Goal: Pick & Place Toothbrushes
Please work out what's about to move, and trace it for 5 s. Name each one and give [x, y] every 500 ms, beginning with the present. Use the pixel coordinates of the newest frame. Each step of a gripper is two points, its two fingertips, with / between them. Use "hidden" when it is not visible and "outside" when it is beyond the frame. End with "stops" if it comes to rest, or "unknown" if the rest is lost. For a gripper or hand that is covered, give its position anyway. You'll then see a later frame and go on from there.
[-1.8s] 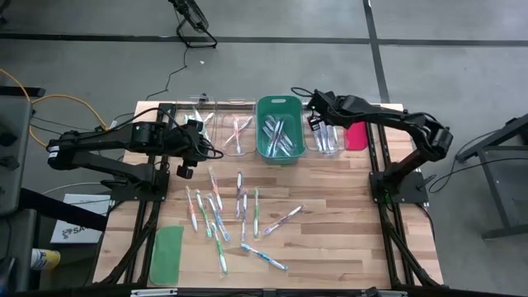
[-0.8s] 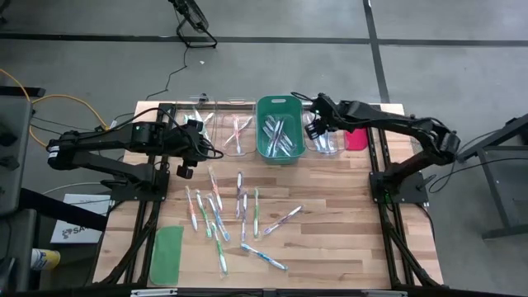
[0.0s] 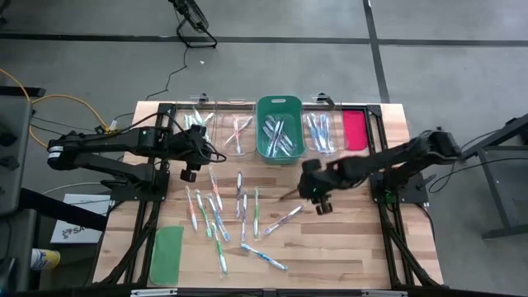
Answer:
purple wrapped toothbrush: [283, 220] [283, 220] [280, 215] [276, 192] [276, 148] [279, 127] [277, 134] stops
robot's left gripper: [211, 150]/[209, 159] [212, 154]/[210, 164] [206, 158]/[205, 168] stops
robot's right gripper: [306, 196]/[304, 187] [299, 213]/[295, 205] [299, 211]/[298, 209] [294, 201]/[294, 200] [290, 160]/[291, 160] [291, 140]/[292, 140] [287, 145]/[293, 143] [279, 184]/[283, 177] [267, 212]/[264, 202] [260, 208]/[256, 201] [260, 201]/[255, 197]

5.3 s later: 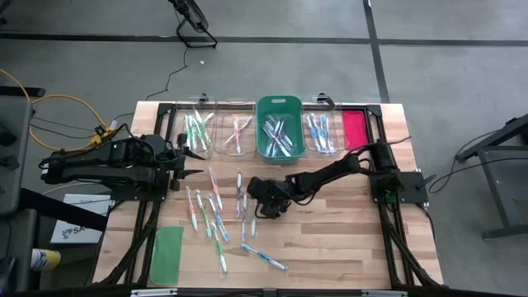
green wrapped toothbrush: [255, 213] [253, 214] [253, 209] [246, 200] [235, 192] [229, 186] [226, 182] [221, 175] [212, 162] [207, 148] [201, 134]
robot's left gripper: [205, 160]/[203, 170] [205, 160]/[203, 170] [206, 160]/[205, 170] [226, 173]/[223, 183] [230, 180]/[227, 191] [231, 181]/[227, 192] [231, 180]/[229, 186] [230, 183]/[230, 184] [216, 150]/[215, 150] [201, 129]/[200, 129] [196, 125]/[196, 126]
robot's right gripper: [258, 201]/[253, 198] [257, 199]/[257, 199] [264, 199]/[264, 199] [255, 190]/[255, 189] [245, 183]/[245, 183] [237, 177]/[237, 177] [237, 174]/[237, 174] [239, 179]/[239, 178] [252, 183]/[253, 172] stops

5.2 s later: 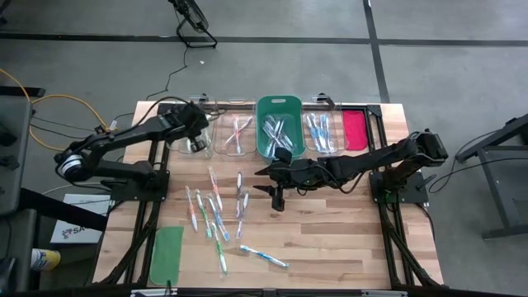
blue wrapped toothbrush: [264, 257] [264, 257] [264, 257] [264, 257] [264, 257] [264, 257] [264, 257] [264, 257] [264, 257] [270, 245] [304, 186]
robot's left gripper: [197, 125]/[197, 126] [199, 121]/[200, 122] [195, 118]/[203, 126] [205, 117]/[210, 128] [213, 134]/[216, 148] [219, 134]/[222, 148] [225, 140]/[228, 153] [227, 163]/[228, 177] [222, 179]/[223, 194] [225, 189]/[226, 204] [228, 192]/[228, 206]
robot's right gripper: [254, 186]/[255, 175] [254, 186]/[256, 175] [258, 188]/[260, 177] [264, 196]/[265, 185] [272, 228]/[273, 217] [266, 254]/[266, 242] [271, 253]/[274, 242] [269, 265]/[271, 254] [272, 264]/[275, 254] [275, 255]/[275, 255] [312, 193]/[313, 193]

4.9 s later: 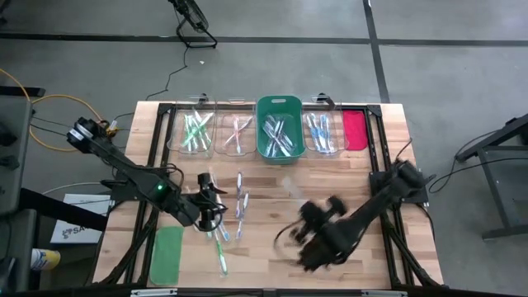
blue wrapped toothbrush: [299, 198] [326, 137] [325, 121] [322, 130] stops
robot's left gripper: [227, 193]/[228, 207] [231, 192]/[232, 205] [234, 194]/[235, 209] [234, 187]/[236, 202] [235, 160]/[237, 172] [227, 157]/[229, 168] [228, 160]/[229, 171] [237, 181]/[234, 193] [234, 181]/[238, 192] [238, 182]/[243, 192] [240, 186]/[243, 191]
robot's right gripper: [306, 208]/[307, 207] [336, 142]/[337, 142] [328, 125]/[329, 125] [314, 126]/[325, 124] [275, 166]/[281, 155] [257, 204]/[256, 190] [244, 211]/[239, 199] [250, 193]/[251, 180] [261, 175]/[269, 166] [264, 174]/[272, 166] [264, 181]/[272, 172]

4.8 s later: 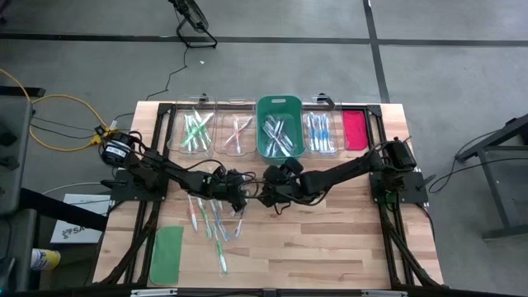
purple wrapped toothbrush: [238, 195] [236, 195] [236, 195] [237, 194] [241, 191] [249, 187] [248, 189] [251, 189] [265, 176] [278, 133] [281, 129]
robot's left gripper: [239, 183]/[244, 191] [243, 190]/[243, 191] [246, 191]/[247, 193] [247, 194]/[247, 195] [257, 189]/[257, 190] [260, 191]/[259, 192] [259, 192]/[259, 193] [259, 193]/[258, 195] [248, 182]/[247, 187] [242, 179]/[241, 184] [242, 180]/[241, 185]
robot's right gripper: [264, 180]/[272, 171] [264, 181]/[272, 172] [264, 183]/[272, 174] [267, 186]/[274, 176] [273, 194]/[281, 184] [261, 194]/[269, 183] [248, 193]/[254, 180] [246, 188]/[247, 185] [257, 173]/[257, 173] [283, 129]/[284, 129] [291, 128]/[291, 128]

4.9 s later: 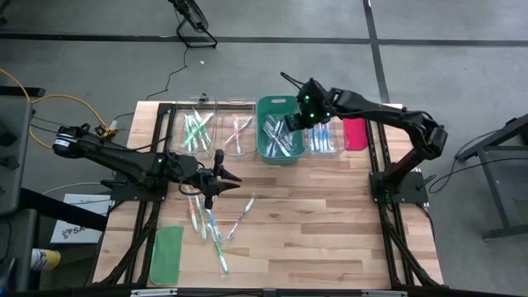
purple wrapped toothbrush: [282, 128] [278, 134] stops
purple wrapped toothbrush: [240, 219] [240, 219] [240, 219] [240, 219] [240, 219] [240, 219] [240, 219] hidden hidden hidden [257, 203]
blue wrapped toothbrush: [212, 220] [212, 220] [212, 220] [212, 220] [212, 220] [212, 220] [212, 220] [212, 220] [211, 220] [207, 213] [206, 211]
robot's left gripper: [241, 181]/[240, 185] [243, 181]/[242, 186] [242, 184]/[241, 188] [239, 190]/[238, 195] [248, 201]/[247, 206] [244, 199]/[244, 204] [246, 204]/[246, 214] [242, 203]/[244, 215] [240, 209]/[241, 216] [245, 212]/[244, 213] [262, 202]/[261, 202]
robot's right gripper: [291, 127]/[291, 127] [288, 132]/[290, 132] [285, 133]/[290, 131] [282, 153]/[287, 147] [284, 175]/[290, 168] [280, 193]/[285, 186] [278, 193]/[284, 186] [278, 193]/[283, 187] [278, 194]/[283, 187] [280, 197]/[285, 190] [287, 202]/[292, 195]

